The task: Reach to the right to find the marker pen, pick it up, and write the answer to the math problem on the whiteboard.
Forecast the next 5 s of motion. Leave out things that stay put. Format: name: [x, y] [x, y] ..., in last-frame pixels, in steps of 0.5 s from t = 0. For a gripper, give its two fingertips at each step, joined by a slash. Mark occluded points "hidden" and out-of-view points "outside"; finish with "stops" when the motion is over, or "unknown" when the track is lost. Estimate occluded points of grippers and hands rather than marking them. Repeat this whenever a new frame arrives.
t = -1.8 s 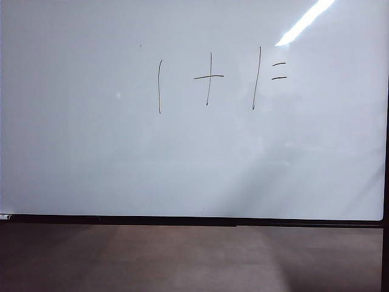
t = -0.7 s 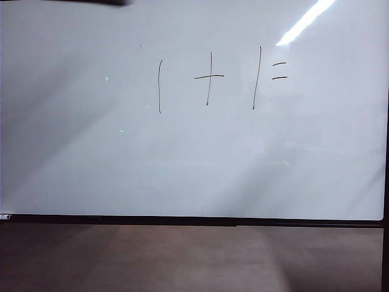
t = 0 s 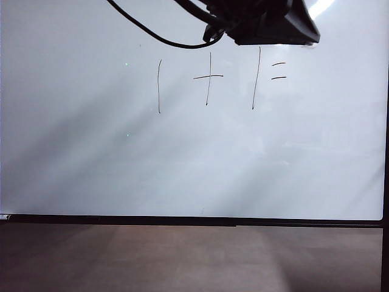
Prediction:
robot's left gripper: [315, 39]/[316, 38] [317, 30]/[318, 29] stops

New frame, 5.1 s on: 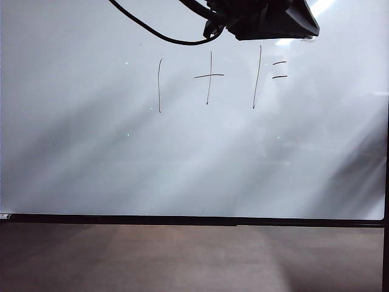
marker pen: hidden hidden hidden [366, 1] [360, 9] [350, 25] [335, 33] [324, 35] [318, 35] [319, 39] [319, 45]
robot's left gripper: [315, 32]/[316, 32] [315, 32]/[316, 31] [315, 33]/[316, 33] [315, 34]/[316, 33] [299, 26]/[299, 26] [245, 4]/[246, 4] [247, 4]/[248, 4] [247, 8]/[248, 8] stops
robot's right gripper: outside outside outside outside outside [360, 14]/[366, 16] [342, 27]/[348, 29] [343, 33]/[349, 35] [327, 27]/[332, 29] [329, 33]/[334, 34] [327, 41]/[332, 43]

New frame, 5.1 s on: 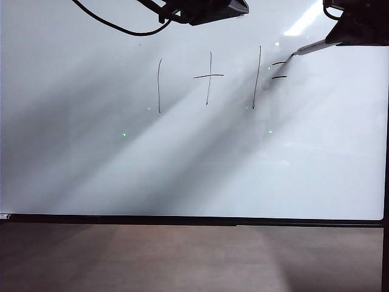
marker pen: [318, 46] [320, 43] [336, 42] [352, 42] [354, 46] [357, 59] [356, 67] [354, 73] [349, 59] [333, 63] [322, 70]
robot's right gripper: [327, 41]/[332, 42] [331, 38]/[336, 39] [347, 39]/[352, 40] [365, 39]/[370, 40] [364, 45]/[370, 46] [367, 58]/[373, 59] [365, 72]/[370, 73] [362, 73]/[367, 74] [358, 53]/[363, 55] [334, 69]/[339, 70] [331, 69]/[336, 71]

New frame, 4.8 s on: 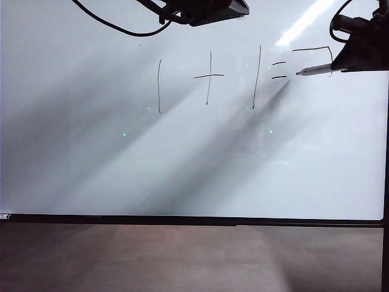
marker pen: [323, 69] [321, 71] [324, 73] [339, 76] [357, 67] [337, 65] [321, 70] [322, 72] [320, 74] [319, 79] [319, 84]
robot's right gripper: [333, 67]/[338, 69] [330, 73]/[335, 74] [329, 74]/[334, 75] [352, 75]/[357, 76] [368, 65]/[373, 66] [334, 63]/[339, 65] [332, 66]/[337, 67] [331, 74]/[336, 75] [330, 73]/[335, 74] [329, 73]/[334, 74] [329, 86]/[334, 87]

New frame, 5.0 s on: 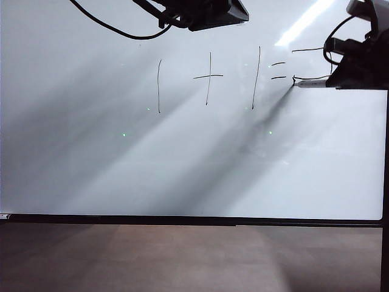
marker pen: [318, 83] [321, 99] [322, 110] [320, 105] [319, 103] [332, 101] [363, 99] [369, 85] [376, 69] [382, 58] [384, 69]
robot's right gripper: [329, 85]/[334, 86] [327, 100]/[332, 101] [332, 113]/[338, 114] [329, 104]/[334, 106] [329, 101]/[334, 103] [345, 99]/[350, 100] [375, 95]/[381, 96] [377, 79]/[382, 81] outside outside outside

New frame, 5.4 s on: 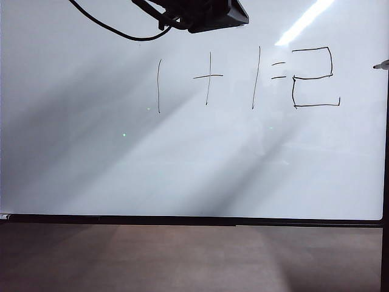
robot's left gripper: [247, 20]/[248, 20] [247, 21]/[248, 20] [155, 8]/[156, 8] [11, 9]/[12, 9] outside outside outside outside outside stops

